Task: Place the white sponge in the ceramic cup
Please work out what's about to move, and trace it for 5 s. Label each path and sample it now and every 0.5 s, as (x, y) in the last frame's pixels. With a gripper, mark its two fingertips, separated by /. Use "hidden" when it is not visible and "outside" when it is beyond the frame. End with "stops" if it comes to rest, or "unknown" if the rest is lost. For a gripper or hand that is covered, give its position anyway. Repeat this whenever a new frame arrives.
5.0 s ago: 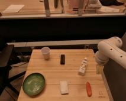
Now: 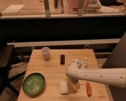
robot gripper: (69, 83)/(78, 89) (69, 83)/(77, 88) (68, 82)/(77, 87) (68, 82)/(76, 87) (67, 81)/(75, 86) (67, 81)/(75, 85) (66, 80)/(74, 84) (66, 80)/(74, 83) (65, 79)/(73, 83) (65, 79)/(72, 82) (64, 78)/(72, 81)

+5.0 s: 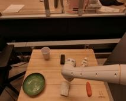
robot gripper: (64, 78)/(72, 81) (64, 78)/(71, 81) (63, 77)/(71, 80) (63, 77)/(70, 80) (62, 76)/(70, 79) (62, 76)/(69, 79) (61, 75)/(69, 78) (61, 75)/(68, 77) (60, 74)/(68, 77) (59, 74)/(67, 76) (59, 75)/(67, 77)

